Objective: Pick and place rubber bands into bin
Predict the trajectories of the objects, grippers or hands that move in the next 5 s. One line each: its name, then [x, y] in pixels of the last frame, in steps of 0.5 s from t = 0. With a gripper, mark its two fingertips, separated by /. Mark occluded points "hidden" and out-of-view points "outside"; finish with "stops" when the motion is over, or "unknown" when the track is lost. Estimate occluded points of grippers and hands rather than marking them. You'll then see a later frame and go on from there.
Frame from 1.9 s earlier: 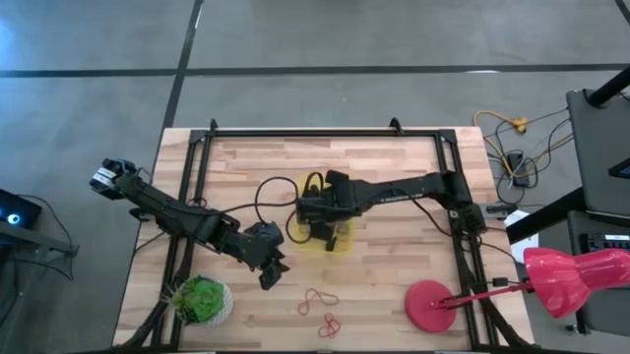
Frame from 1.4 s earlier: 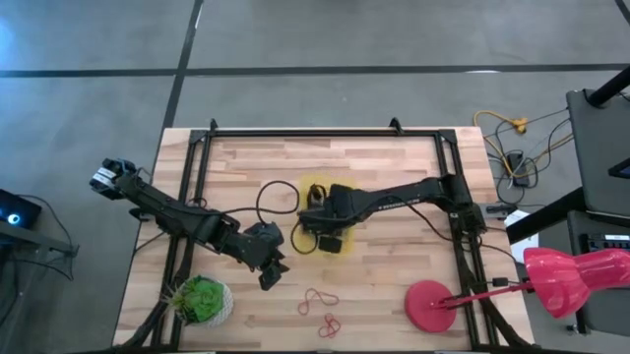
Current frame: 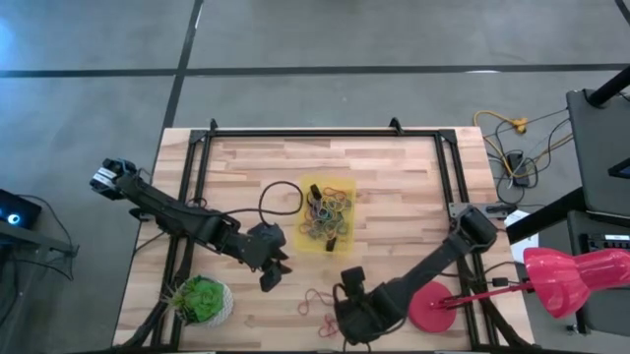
large red rubber band: [317, 300] [317, 300] [317, 300] [317, 300] [319, 291] [321, 276] [324, 262] [328, 219] stops
robot's left gripper: [288, 260]/[291, 271] [318, 283]/[316, 296] [317, 293]/[315, 305] [319, 288]/[318, 300] [318, 291]/[317, 298] [316, 295]/[316, 295] [334, 243]/[334, 243] [327, 214]/[328, 217] [321, 256]/[322, 266] [312, 267]/[314, 278] [322, 282]/[325, 293]
robot's right gripper: [349, 308]/[346, 296] [363, 319]/[361, 307] [363, 319]/[363, 307] [364, 316]/[364, 304] [365, 314]/[365, 302] [365, 313]/[366, 301] [365, 308]/[366, 296] [367, 307]/[369, 295] [366, 305]/[369, 294] [363, 256]/[371, 250] [381, 229]/[386, 221]

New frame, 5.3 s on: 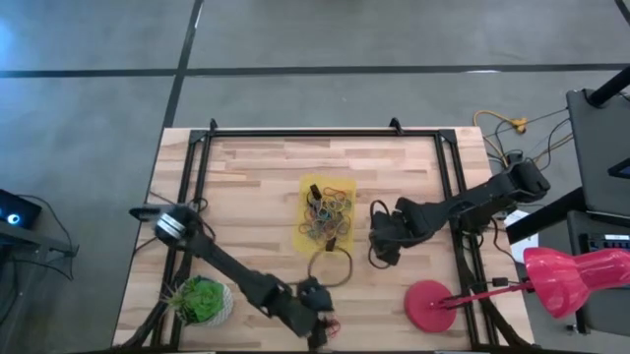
twisted red rubber band: [330, 325] [330, 325] [330, 325] [329, 325] [328, 325] hidden hidden hidden [319, 207] stops
robot's left gripper: [334, 312]/[337, 323] [332, 311]/[330, 323] [335, 312]/[332, 323] [332, 311]/[329, 320] [327, 315]/[327, 315] [325, 230]/[325, 230] [323, 198]/[326, 204] [310, 203]/[314, 213] [279, 217]/[281, 226] [269, 216]/[264, 226] [262, 211]/[258, 221]
robot's right gripper: [386, 234]/[390, 225] [382, 239]/[386, 229] [380, 239]/[385, 230] [381, 239]/[385, 230] [380, 237]/[385, 228] [380, 236]/[384, 226] [381, 237]/[385, 228] [371, 230]/[372, 220] [392, 186]/[395, 179] [390, 186]/[392, 179] [390, 203]/[389, 197]

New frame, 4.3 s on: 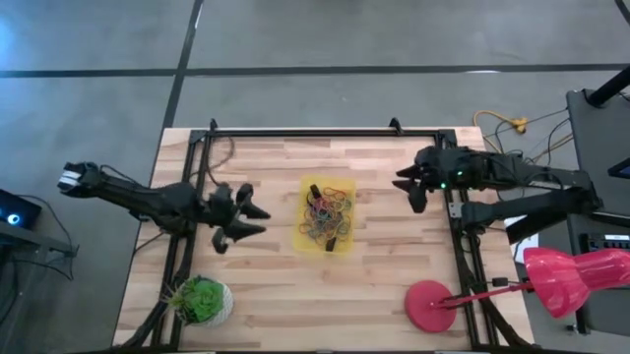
robot's left gripper: [273, 217]/[269, 227] [266, 214]/[262, 224] [262, 216]/[257, 224] [258, 223]/[255, 230] [248, 204]/[244, 211] [247, 207]/[243, 215] [252, 210]/[248, 217] stops
robot's right gripper: [392, 182]/[395, 175] [389, 203]/[387, 196] [390, 203]/[390, 199] [398, 205]/[397, 202] [412, 205]/[409, 201] [401, 218]/[399, 214] stops

